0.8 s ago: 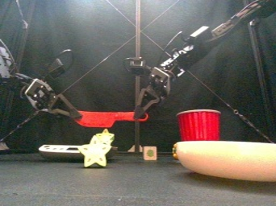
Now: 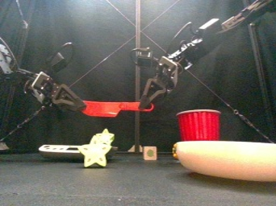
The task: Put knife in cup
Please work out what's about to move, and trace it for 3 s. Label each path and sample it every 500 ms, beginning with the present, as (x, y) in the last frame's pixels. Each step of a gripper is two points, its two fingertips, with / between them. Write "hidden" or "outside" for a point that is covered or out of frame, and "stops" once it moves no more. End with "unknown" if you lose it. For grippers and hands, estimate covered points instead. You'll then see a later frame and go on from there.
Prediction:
red plastic knife: (113, 108) (125, 85) (149, 74) (186, 79) (215, 85) (218, 96) (219, 103)
left gripper: (85, 106)/(83, 109) (89, 93)/(90, 100) (88, 93)/(89, 100) (88, 95)/(89, 102) (87, 97)/(88, 103) (86, 97)/(87, 104) (86, 98)/(87, 105)
right gripper: (141, 109)/(147, 108) (159, 86)/(166, 86) (179, 68)/(189, 68) (215, 65)/(222, 63) (243, 64)/(248, 60) (239, 70)/(244, 68) (237, 74)/(242, 72)

